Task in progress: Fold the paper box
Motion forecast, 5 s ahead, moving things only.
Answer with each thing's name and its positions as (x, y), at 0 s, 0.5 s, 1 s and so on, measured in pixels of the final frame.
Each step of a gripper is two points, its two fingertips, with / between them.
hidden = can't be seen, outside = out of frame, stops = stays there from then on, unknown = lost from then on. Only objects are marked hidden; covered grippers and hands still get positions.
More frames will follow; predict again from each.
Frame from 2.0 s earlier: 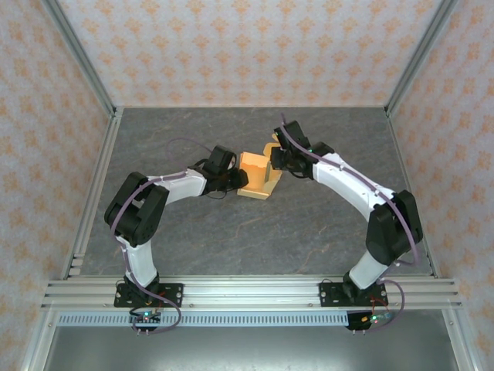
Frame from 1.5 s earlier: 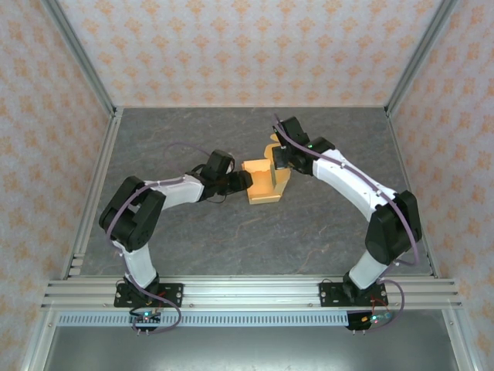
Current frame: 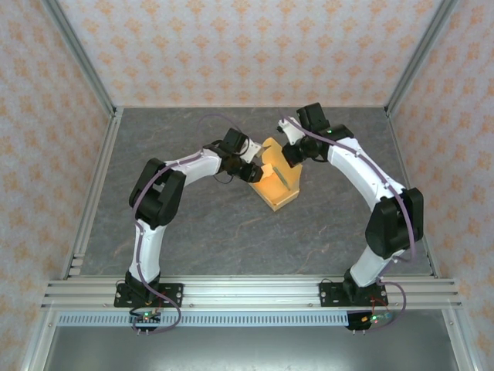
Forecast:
robot's left gripper: (254, 173)/(260, 177) (253, 175)/(256, 177) (250, 174)/(252, 175) (246, 171)/(252, 174) (244, 171)/(256, 177) (242, 169)/(256, 175) (230, 166)/(245, 171) (239, 158)/(254, 165) (248, 155)/(260, 163) (242, 163)/(254, 171) (237, 168)/(250, 171)
robot's right gripper: (286, 154)/(286, 154) (286, 153)/(286, 153) (284, 153)/(284, 153) (283, 153)/(283, 153) (284, 154)/(284, 154) (285, 154)/(285, 154) (279, 157)/(281, 155) (277, 156)/(289, 149) (283, 161)/(299, 157) (284, 188)/(302, 187) (285, 188)/(303, 188)

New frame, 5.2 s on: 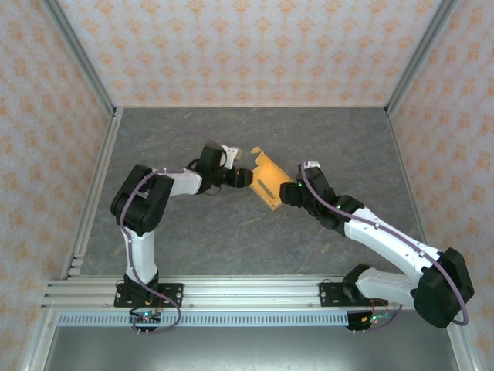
orange paper box: (270, 180) (277, 184) (279, 186) (278, 186) (277, 186) (276, 186) (281, 190) (284, 192) stops
robot's left gripper: (240, 174)/(253, 177) (253, 186)/(263, 190) (241, 184)/(256, 190) (251, 163)/(263, 170) (258, 169)/(264, 172) (259, 170)/(261, 170) (264, 174)/(264, 174) (264, 176)/(264, 177) (263, 176)/(263, 177) (263, 178)/(264, 179) (257, 184)/(265, 189)
robot's right gripper: (286, 187)/(305, 187) (295, 183)/(315, 184) (298, 184)/(315, 184) (297, 178)/(307, 179) (297, 179)/(304, 180) (296, 180)/(303, 181) (293, 181)/(309, 184) (296, 188)/(315, 190) (298, 158)/(313, 161) (296, 178)/(309, 181) (298, 181)/(309, 184)

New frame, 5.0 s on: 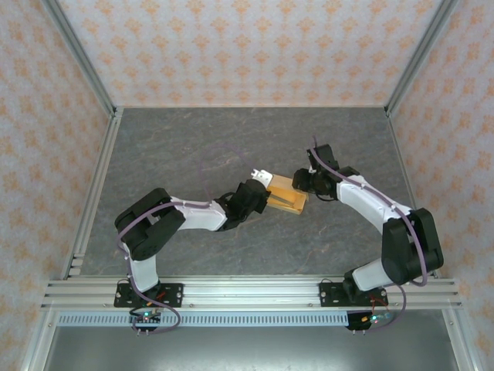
robot's left gripper: (257, 184)/(265, 189) (248, 187)/(263, 195) (239, 195)/(255, 204) (240, 155)/(257, 160) (250, 178)/(263, 181) (248, 189)/(261, 192) (248, 188)/(261, 191) (249, 189)/(262, 192) (248, 189)/(261, 192) (243, 179)/(260, 185) (259, 191)/(271, 212)
robot's right gripper: (298, 181)/(309, 184) (298, 182)/(309, 184) (298, 184)/(309, 186) (298, 184)/(309, 185) (298, 184)/(309, 185) (298, 186)/(309, 187) (298, 182)/(312, 185) (310, 202)/(320, 205) (307, 202)/(316, 205) (314, 196)/(325, 200) (320, 205)/(334, 210)

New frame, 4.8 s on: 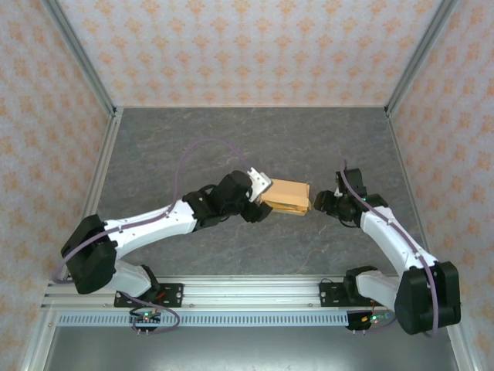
orange paper box: (286, 196) (286, 197) (284, 196) (281, 195) (278, 193) (275, 192) (274, 191) (273, 189) (272, 188) (271, 185) (268, 184)
robot's left gripper: (253, 188)/(269, 204) (278, 185)/(284, 209) (284, 189)/(286, 201) (282, 187)/(282, 188) (275, 183)/(276, 184) (273, 184)/(273, 185) (273, 179)/(273, 179) (271, 179)/(271, 180) (272, 177)/(272, 177) (268, 172)/(269, 172) (266, 170)/(267, 171)
robot's right gripper: (319, 203)/(333, 208) (321, 205)/(335, 211) (322, 205)/(336, 211) (312, 202)/(322, 207) (302, 196)/(311, 200) (297, 193)/(305, 196) (292, 194)/(298, 195) (290, 191)/(294, 192) (293, 190)/(297, 190) (293, 191)/(300, 191) (289, 189)/(298, 189)

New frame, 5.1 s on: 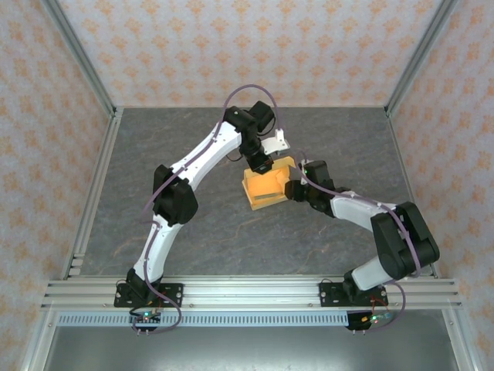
robot's left gripper: (266, 171)/(266, 171) (266, 169)/(267, 169) (265, 168)/(265, 169) (266, 168)/(266, 168) (266, 166)/(267, 166) (267, 168)/(267, 168) (264, 173)/(265, 173) (266, 175)/(266, 176) (264, 183)/(266, 190) (266, 186)/(271, 200) (266, 189)/(272, 202)
robot's right gripper: (289, 188)/(299, 188) (284, 184)/(294, 184) (287, 185)/(290, 185) (291, 185)/(292, 185) (292, 185)/(293, 185) (292, 185)/(300, 185) (290, 175)/(305, 177) (307, 177)/(323, 180) (309, 178)/(325, 182) (309, 181)/(324, 185) (301, 193)/(315, 197)

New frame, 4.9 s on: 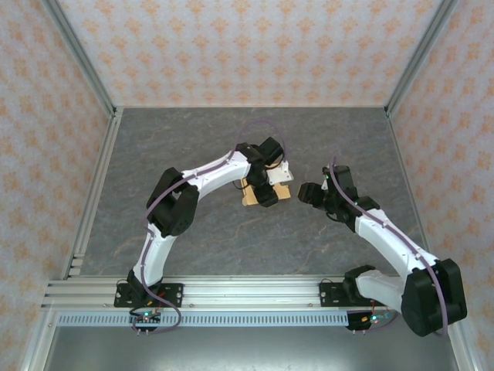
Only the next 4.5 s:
robot's left gripper: (265, 189)/(271, 202) (250, 162)/(260, 172) (247, 163)/(258, 168) (249, 180)/(257, 182) (249, 180)/(256, 181) (251, 182)/(253, 182) (253, 183)/(255, 182) stops
robot's right gripper: (303, 191)/(317, 196) (283, 201)/(295, 206) (270, 194)/(277, 199) (280, 187)/(284, 190) (281, 188)/(282, 189) (282, 186)/(282, 186) (284, 184)/(284, 184) (284, 183)/(284, 183) (285, 182)/(285, 182) (284, 179)/(284, 179)

